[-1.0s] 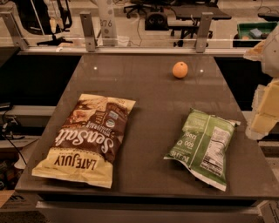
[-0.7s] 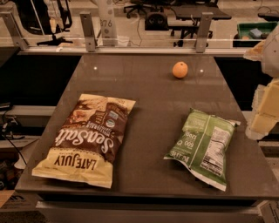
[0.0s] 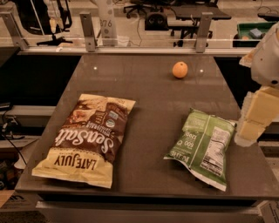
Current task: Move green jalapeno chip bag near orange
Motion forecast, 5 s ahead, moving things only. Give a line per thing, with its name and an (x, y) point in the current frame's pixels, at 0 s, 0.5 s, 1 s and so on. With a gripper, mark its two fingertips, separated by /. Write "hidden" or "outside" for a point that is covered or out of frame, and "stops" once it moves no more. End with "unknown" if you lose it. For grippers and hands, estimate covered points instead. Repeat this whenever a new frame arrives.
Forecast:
green jalapeno chip bag: (204, 146) (204, 146) (204, 146) (204, 146) (204, 146) (203, 147) (199, 148) (196, 147) (194, 141) (201, 130) (208, 116)
robot gripper: (242, 143)/(240, 62) (221, 149)/(236, 77) (204, 149)/(231, 92) (198, 148)/(231, 107) (190, 147)/(232, 117) (180, 145)/(235, 125) (178, 145)/(226, 130) (181, 143)/(213, 132) (188, 136)/(198, 133) (194, 126)/(202, 123) (201, 113)/(208, 111)

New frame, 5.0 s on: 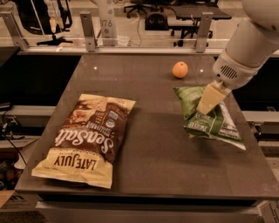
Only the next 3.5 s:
green jalapeno chip bag: (208, 116) (209, 103) (206, 96) (207, 93) (209, 88) (211, 85) (211, 83) (212, 81)
robot gripper: (201, 113)/(208, 111) (203, 102)/(210, 99) (202, 95)/(208, 93) (203, 93)/(209, 91) (205, 89)/(211, 86) (207, 87)/(213, 81) (209, 89)/(214, 74) (210, 91)/(214, 67)

